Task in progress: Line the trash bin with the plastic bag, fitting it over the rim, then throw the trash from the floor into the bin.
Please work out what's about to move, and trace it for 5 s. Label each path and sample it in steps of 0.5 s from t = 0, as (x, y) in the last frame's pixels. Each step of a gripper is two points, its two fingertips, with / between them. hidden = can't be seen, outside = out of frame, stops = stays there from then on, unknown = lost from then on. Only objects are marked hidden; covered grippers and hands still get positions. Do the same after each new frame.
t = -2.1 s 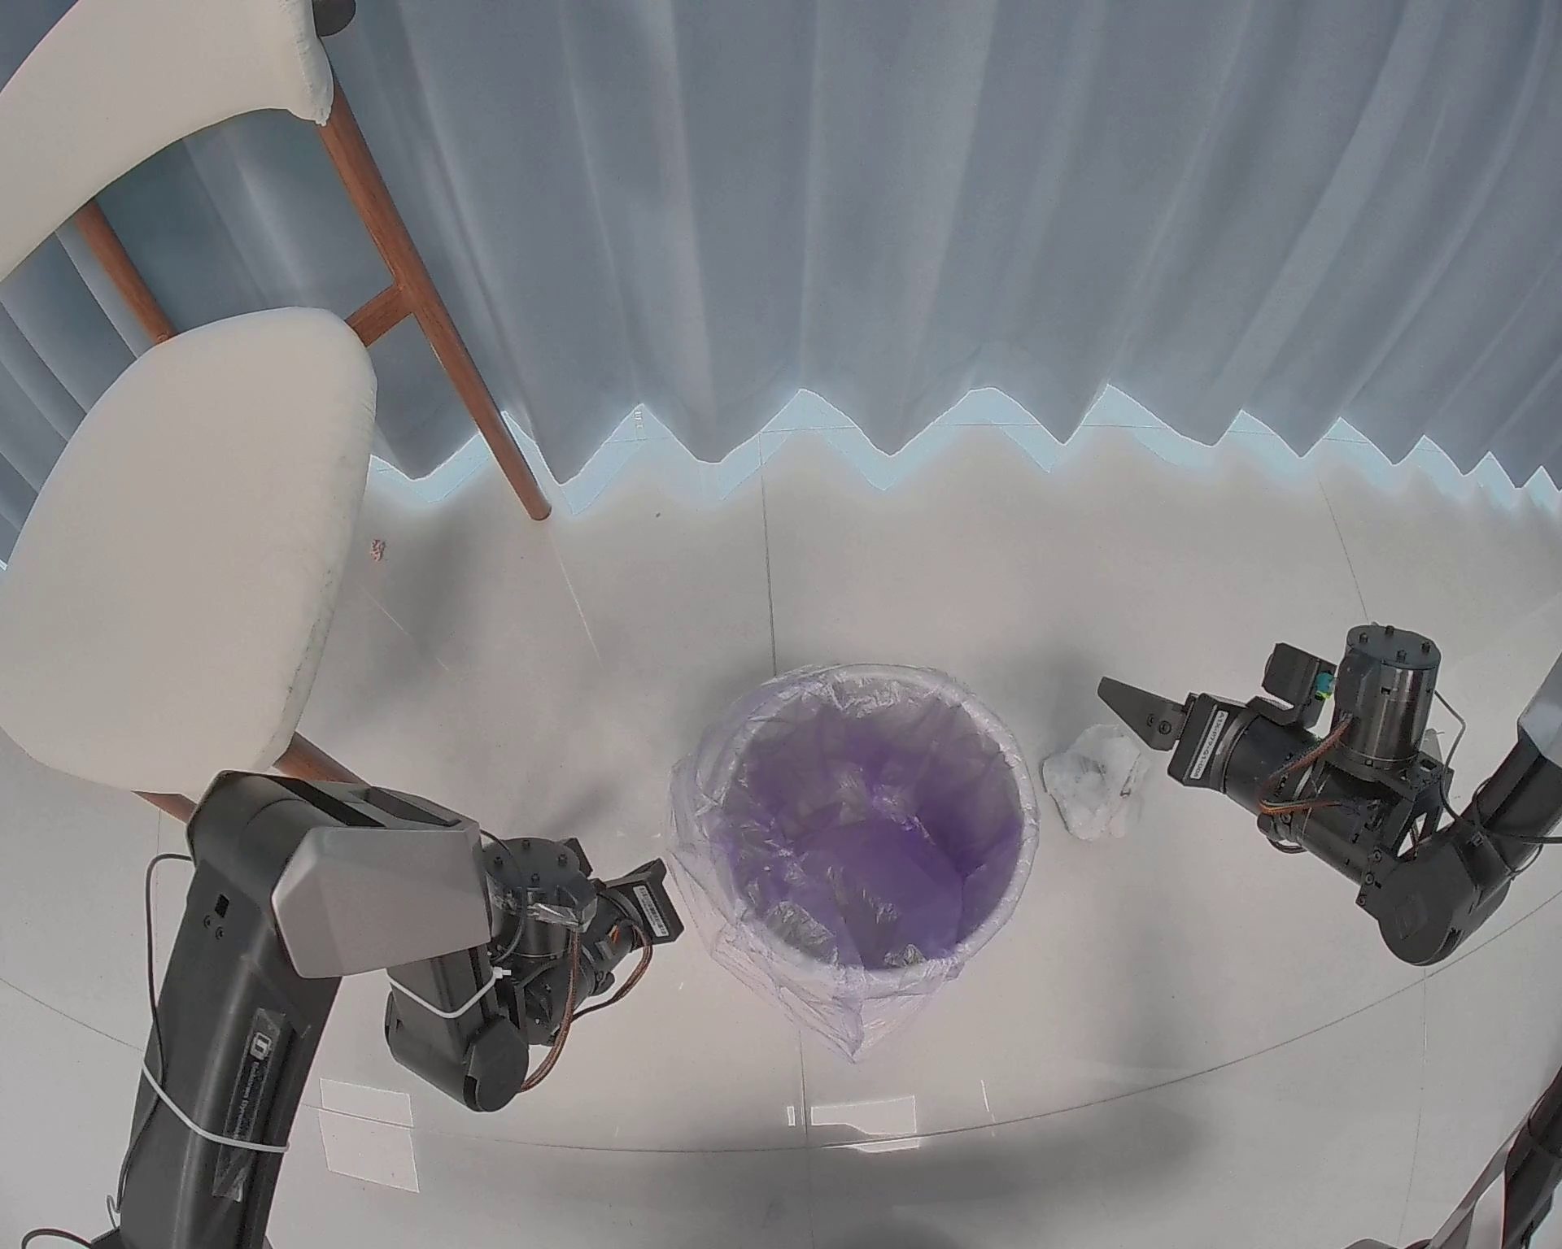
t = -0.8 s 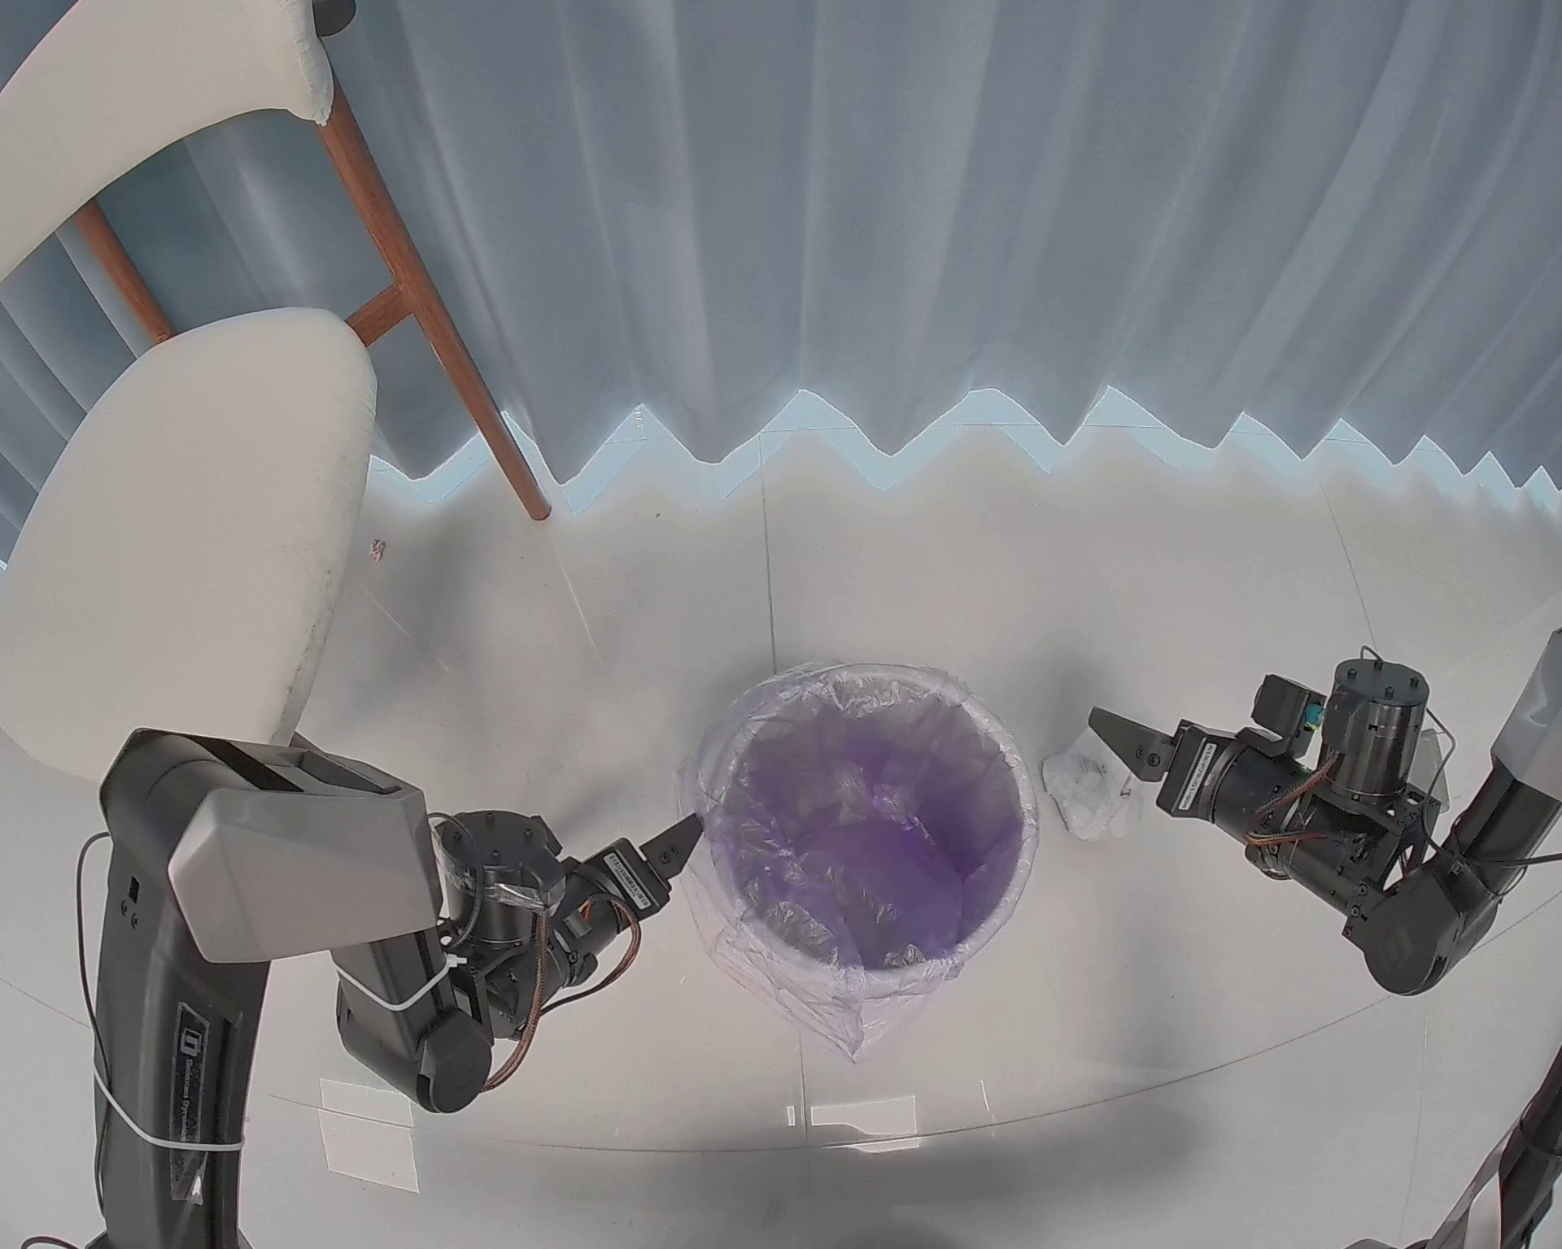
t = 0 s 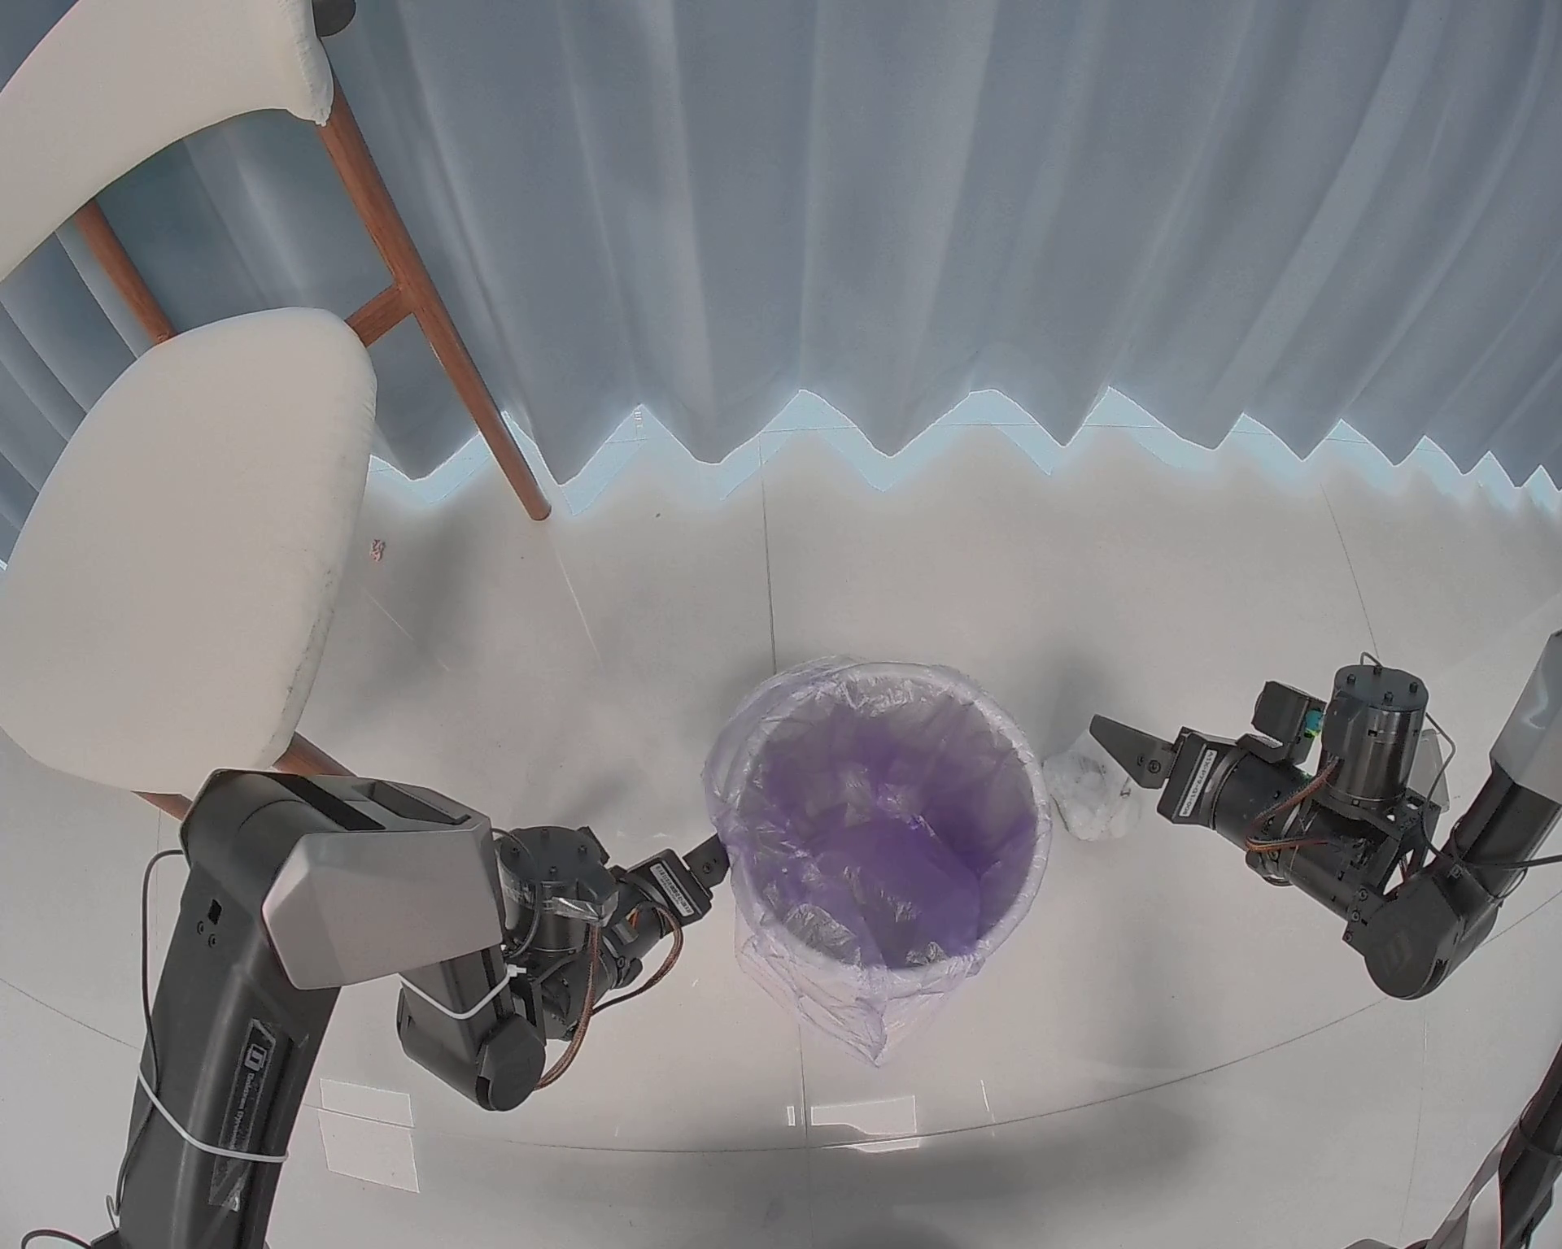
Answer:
robot's left gripper: (654, 866)/(735, 825) (656, 888)/(745, 865) (645, 891)/(735, 869) (566, 891)/(665, 863) (396, 823)/(494, 775) (212, 761)/(262, 669) (189, 774)/(236, 698) (464, 922)/(505, 879) (598, 893)/(686, 831) (498, 918)/(580, 871) (480, 934)/(567, 889)
robot's right gripper: (1095, 733)/(1179, 745) (1098, 747)/(1181, 757) (1100, 765)/(1183, 776) (1107, 801)/(1192, 811) (1182, 857)/(1264, 869) (1310, 846)/(1388, 871) (1339, 904)/(1415, 921) (1331, 906)/(1410, 912) (1245, 856)/(1329, 849) (999, 789)/(1104, 776) (938, 779)/(1034, 769)

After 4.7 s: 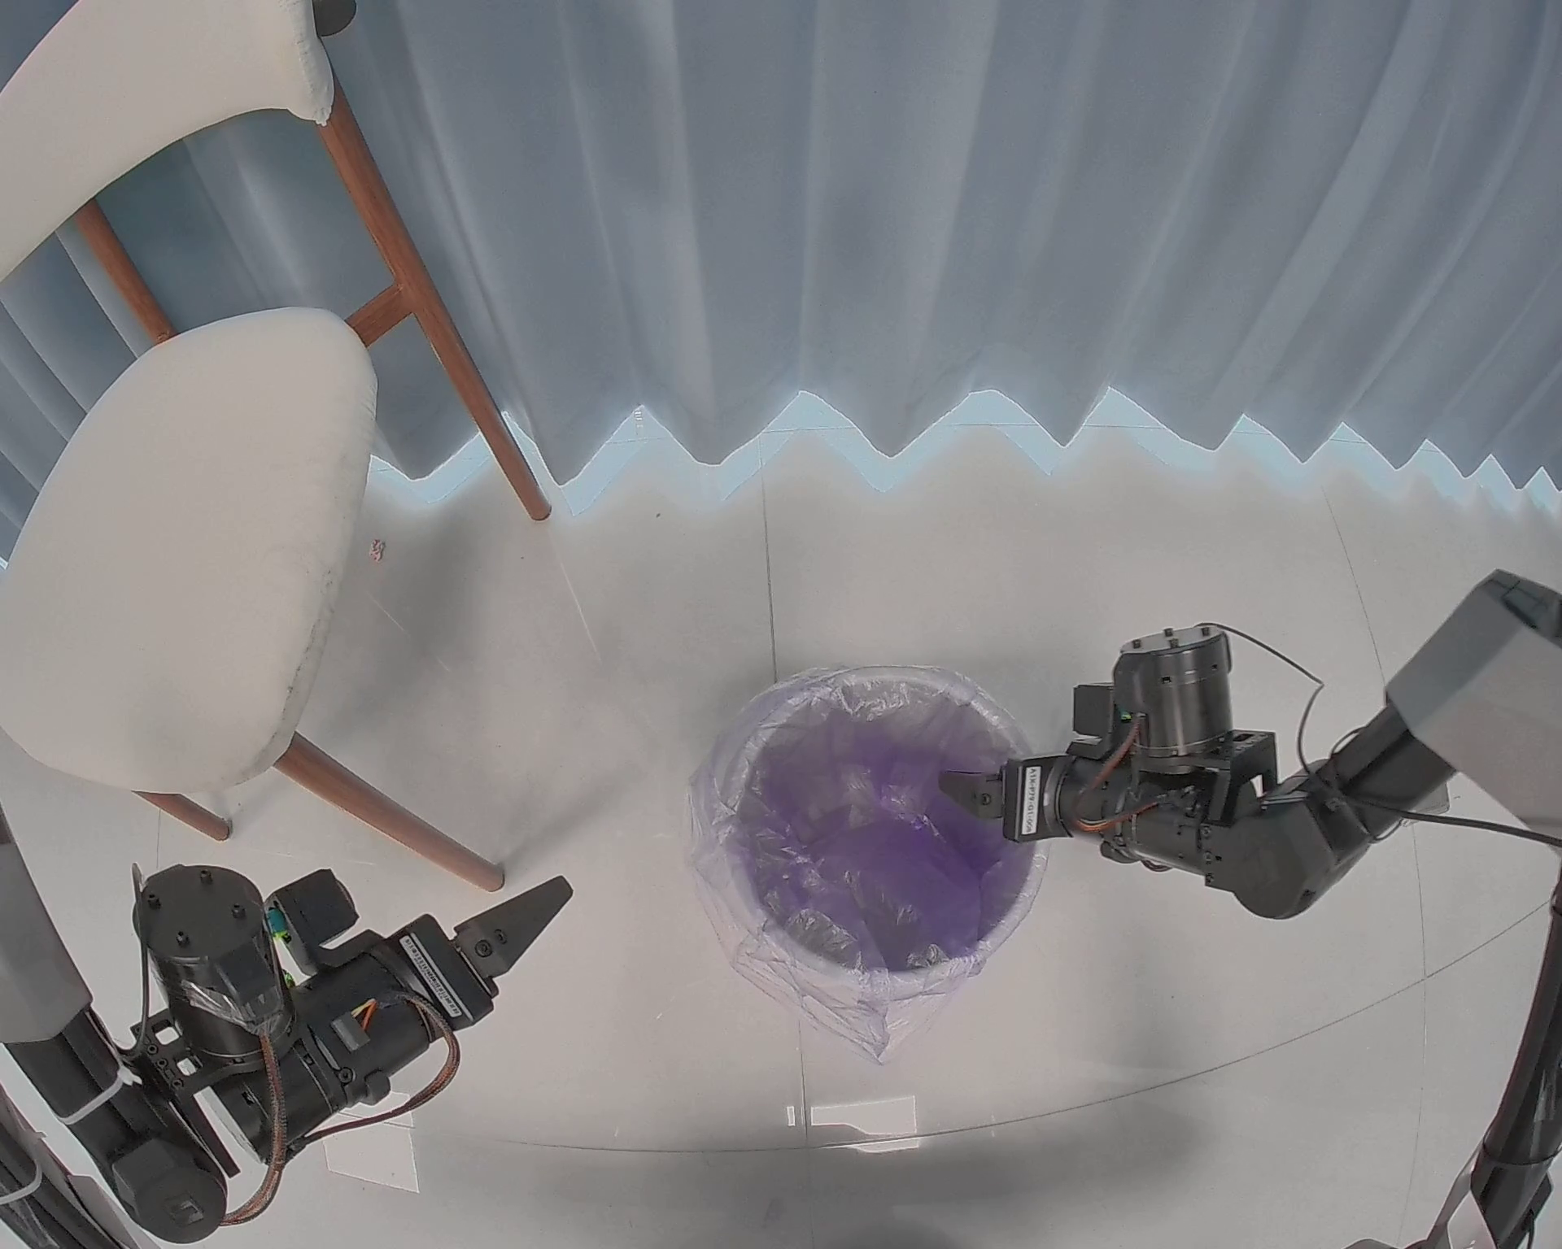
round trash bin: (886, 827) (887, 819) (892, 781) (900, 761) (908, 761) (911, 757) (914, 753) (916, 752) (916, 753) (913, 756) (867, 780)
purple plastic bag: (871, 844) (872, 835) (875, 796) (871, 782) (879, 788) (883, 785) (884, 784) (881, 787) (879, 786) (881, 779) (844, 798)
robot's left gripper: (478, 932)/(560, 885) (488, 940)/(582, 898) (492, 884)/(576, 832) (566, 905)/(630, 850) (603, 867)/(640, 780) (662, 780)/(686, 716) (644, 778)/(646, 773) (613, 803)/(615, 799) (604, 849)/(642, 769) (503, 897)/(536, 817) (339, 944)/(380, 873)
robot's right gripper: (946, 788)/(1050, 774) (974, 783)/(1004, 780) (1009, 757)/(1023, 759) (1035, 772)/(1048, 776) (1048, 774)/(1061, 780) (1052, 766)/(1065, 772) (1056, 763)/(1068, 769) (1061, 762)/(1073, 768) (1071, 767)/(1083, 773) (1072, 759)/(1084, 765) (1003, 764)/(1017, 765)

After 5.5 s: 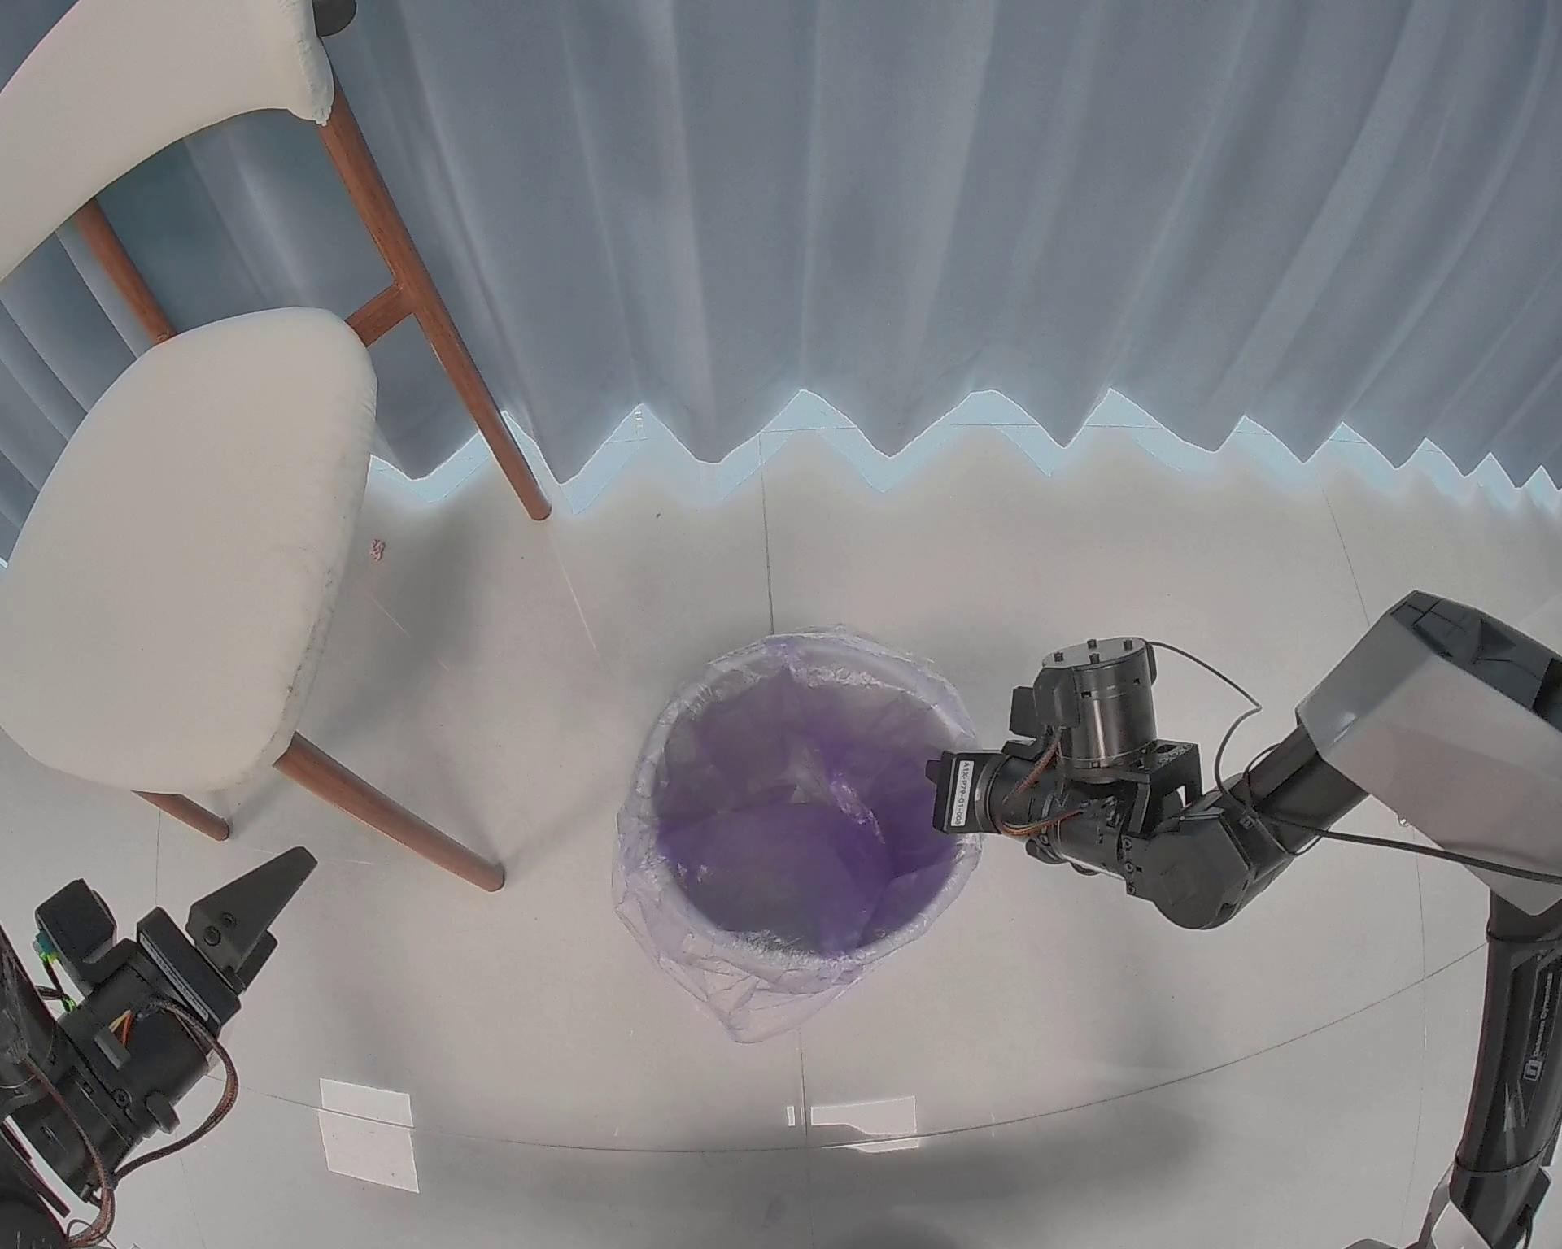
robot's left gripper: (269, 934)/(303, 858) (249, 925)/(287, 854) (207, 911)/(240, 835) (131, 938)/(172, 882) (104, 1052)/(213, 1109) (94, 1057)/(216, 1135) (55, 1044)/(163, 1091) (75, 1048)/(188, 1111) (68, 1049)/(178, 1102) (101, 1064)/(219, 1138) (102, 1064)/(219, 1138)
robot's right gripper: (929, 774)/(943, 774) (879, 792)/(984, 791) (965, 789)/(1075, 789) (1170, 818)/(1270, 824) (1268, 843)/(1360, 842) (1293, 921)/(1386, 898) (1233, 859)/(1332, 846) (1132, 762)/(1237, 753) (1097, 749)/(1198, 746) (1072, 734)/(1167, 736) (1088, 728)/(1175, 735)

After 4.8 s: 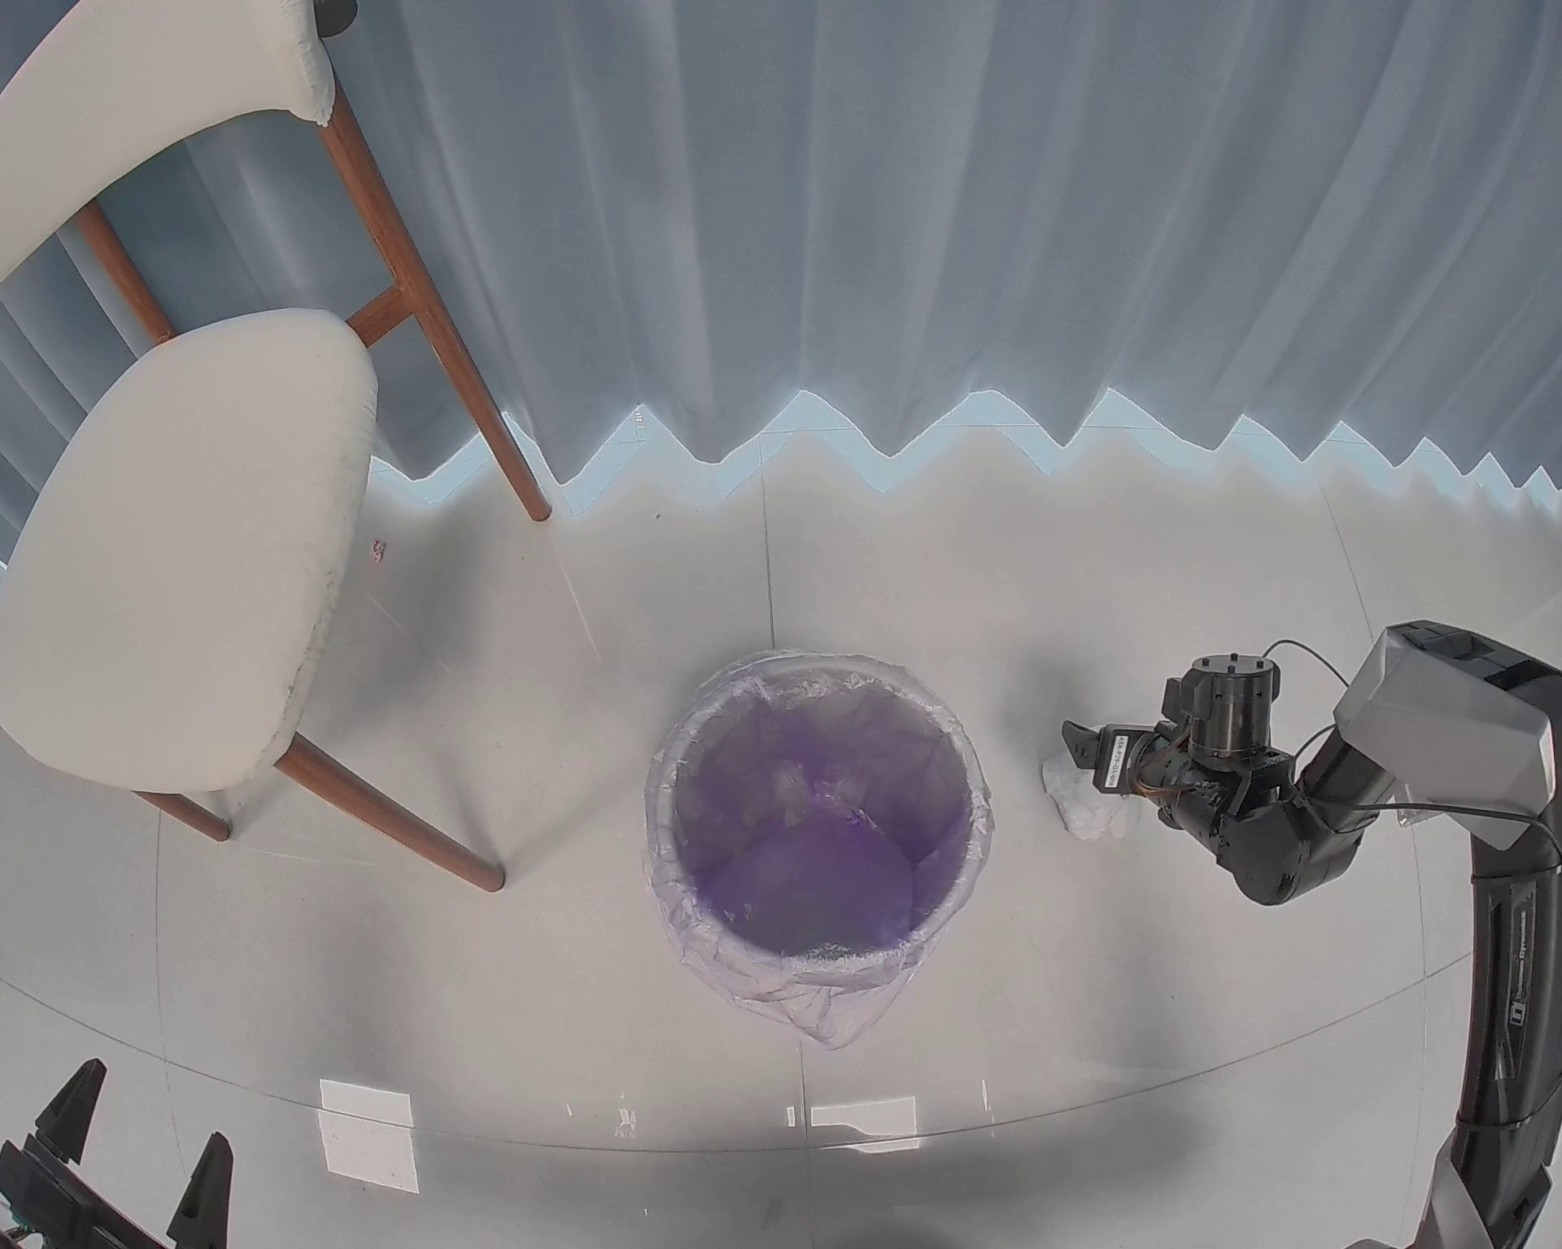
crumpled white paper: (1096, 781) (1096, 781) (1096, 781) (1104, 771) (1181, 800) (1256, 865) (1267, 930) (1201, 901) (1101, 816) (1015, 782) (913, 788)
robot's right gripper: (1069, 733)/(1160, 737) (1090, 748)/(1175, 755) (1076, 767)/(1155, 773) (1117, 752)/(1123, 753) (1197, 777)/(1203, 778) (1323, 825)/(1329, 825) (1317, 949)/(1324, 943) (1259, 884)/(1266, 877) (1150, 790)/(1158, 784) (1063, 759)/(1072, 754) (915, 771)/(923, 766)

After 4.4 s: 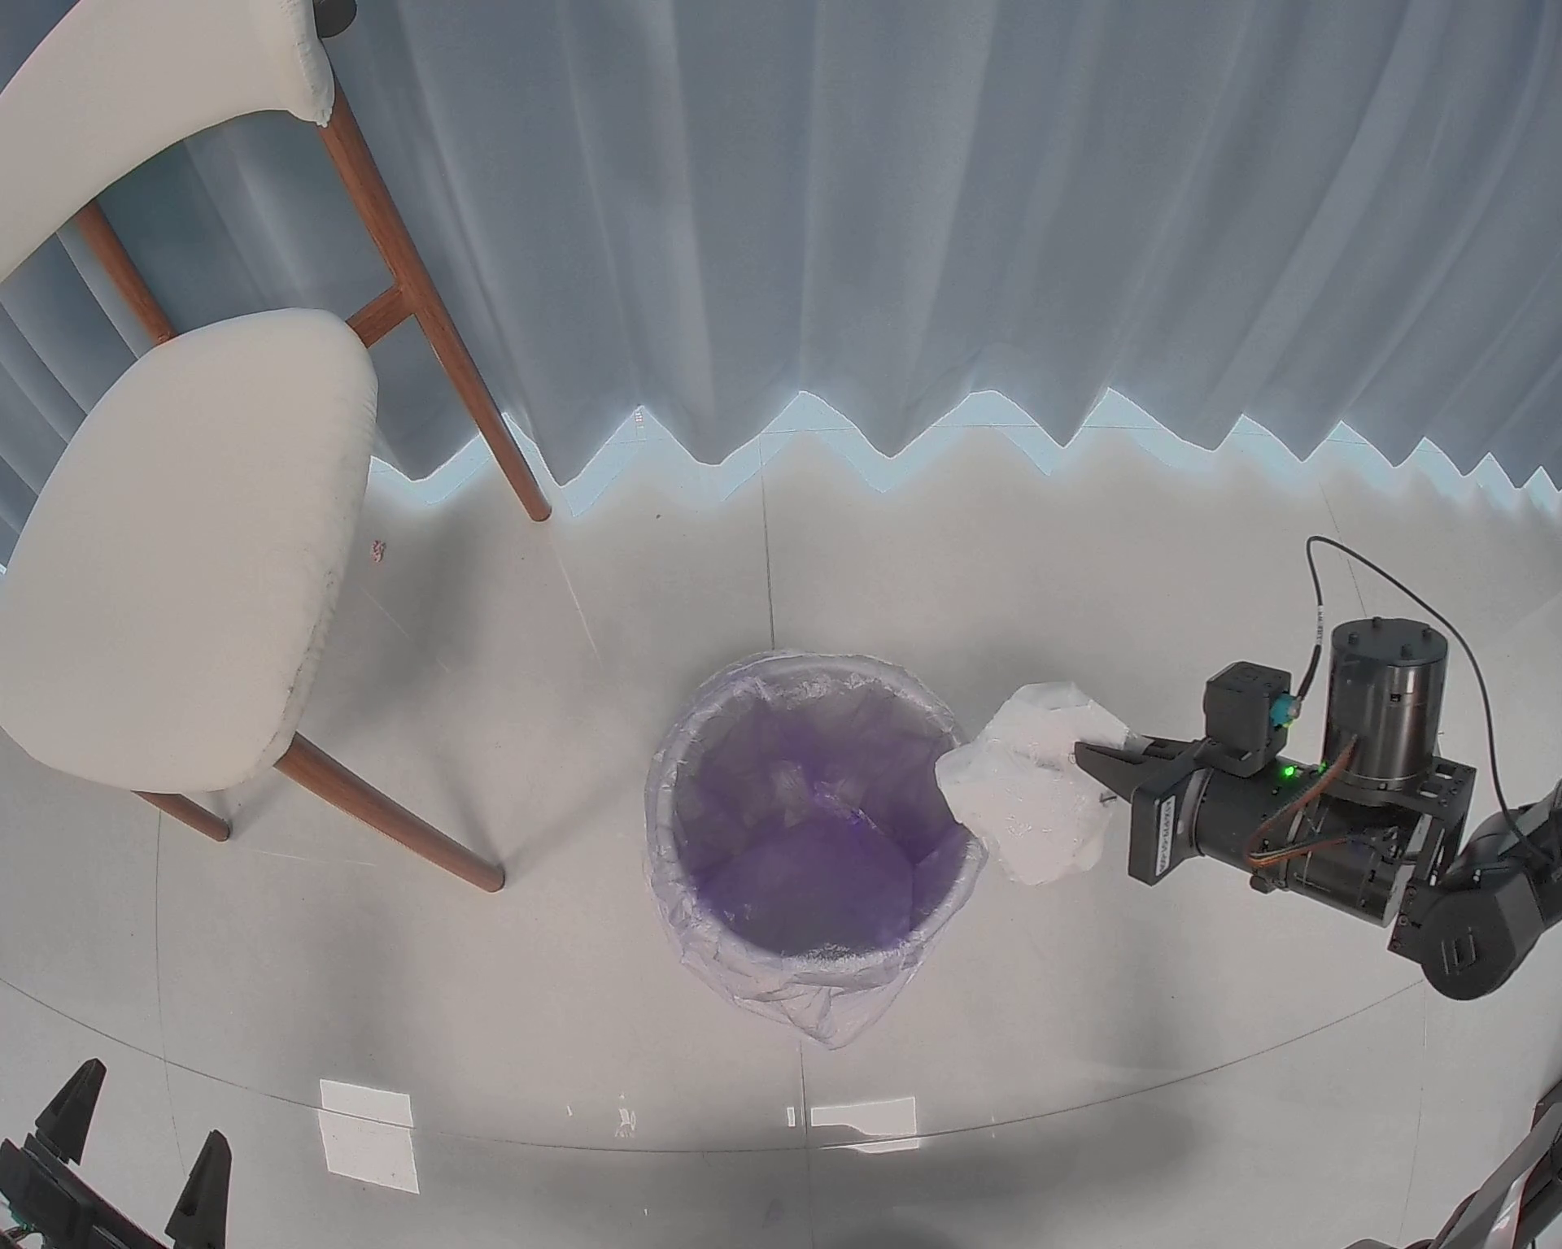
crumpled white paper: (1035, 781) (934, 787) (832, 793) (825, 812) stops
robot's right gripper: (1080, 760)/(1087, 755) (941, 754)/(950, 748) (865, 776)/(873, 771) (815, 793)/(898, 758) (930, 778)/(1045, 731) (1280, 778)/(1377, 744) (1434, 877)/(1518, 844) (1428, 1069)/(1515, 1006) (1443, 1086)/(1530, 995) (1490, 1027)/(1560, 979) (1443, 1085)/(1522, 1005)

